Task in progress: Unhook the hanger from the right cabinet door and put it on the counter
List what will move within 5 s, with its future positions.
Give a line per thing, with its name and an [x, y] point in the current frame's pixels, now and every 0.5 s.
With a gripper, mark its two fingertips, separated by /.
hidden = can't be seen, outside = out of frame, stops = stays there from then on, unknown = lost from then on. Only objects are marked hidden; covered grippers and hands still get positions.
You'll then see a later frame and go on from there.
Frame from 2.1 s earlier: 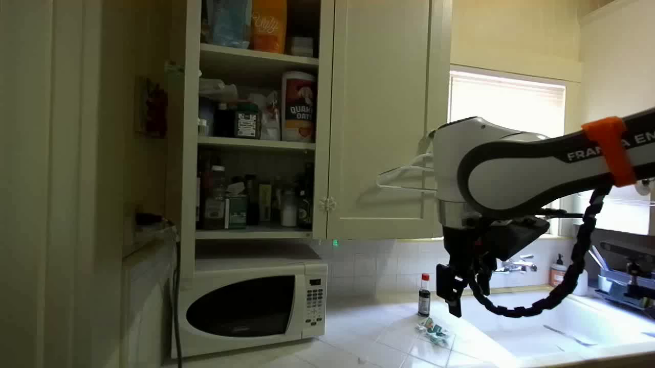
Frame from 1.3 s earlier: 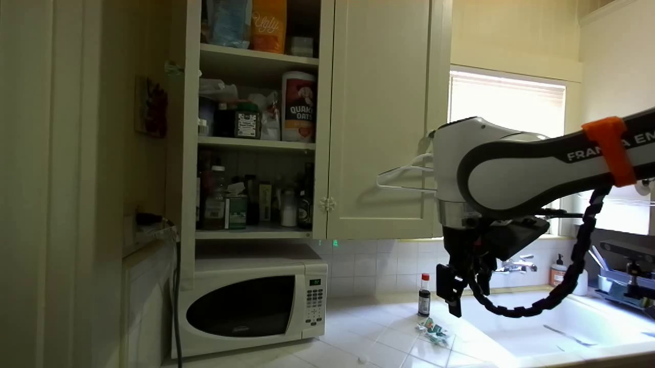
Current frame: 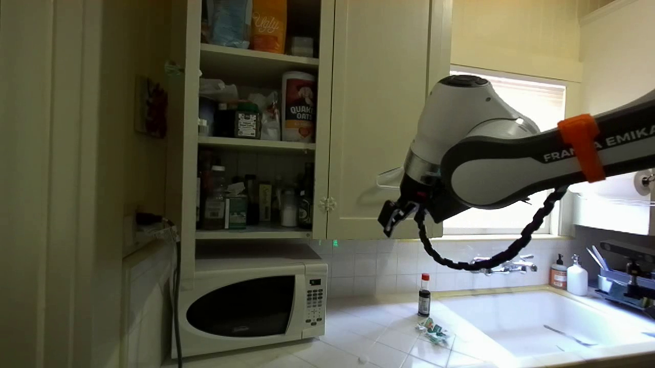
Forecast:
white plastic hanger: [428, 174] [428, 174] [428, 174] [428, 174] [428, 174] [428, 174] [428, 174] [428, 173] [428, 172] [432, 170] [439, 163]
gripper: [417, 222]/[389, 235] [413, 174]/[386, 186] [398, 155]/[373, 167] [384, 165]/[359, 176] [393, 164]/[367, 172] [394, 173]/[369, 179] [400, 173]/[375, 177] [401, 175]/[377, 178] [400, 182]/[386, 185] [393, 182]/[391, 182] [408, 167]/[406, 168]

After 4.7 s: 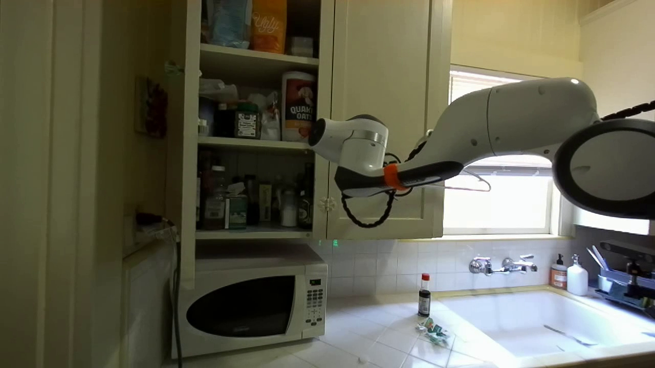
white plastic hanger: [439, 169] [438, 162] [423, 201] [457, 217] [417, 251] [427, 274] [429, 297] [450, 298] [444, 291] [436, 284] [436, 312]
gripper: [394, 178]/[392, 178] [433, 155]/[431, 155] [468, 143]/[467, 144] [463, 153]/[461, 153] [445, 183]/[444, 183] [424, 209]/[422, 210] [415, 227]/[413, 227] [427, 232]/[426, 233] [402, 222]/[402, 223] [387, 225]/[386, 226] [402, 241]/[401, 243]

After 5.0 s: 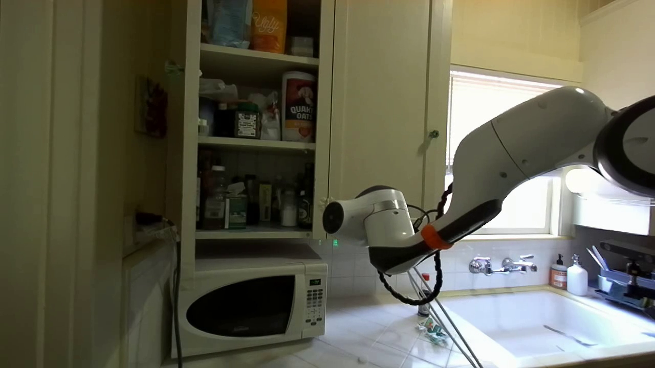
white plastic hanger: [436, 312] [436, 314] [426, 314] [417, 315] [410, 317] [401, 319] [401, 326] [410, 335] [412, 344] [409, 350] [407, 350]
gripper: [402, 241]/[401, 243] [398, 239]/[397, 240] [373, 256]/[372, 258] [368, 263]/[367, 265] [352, 275]/[352, 277] [340, 279]/[340, 281] [352, 290]/[351, 292] [373, 313]/[372, 315] [377, 327]/[368, 341] [371, 332]/[359, 354] [407, 308]/[402, 335]

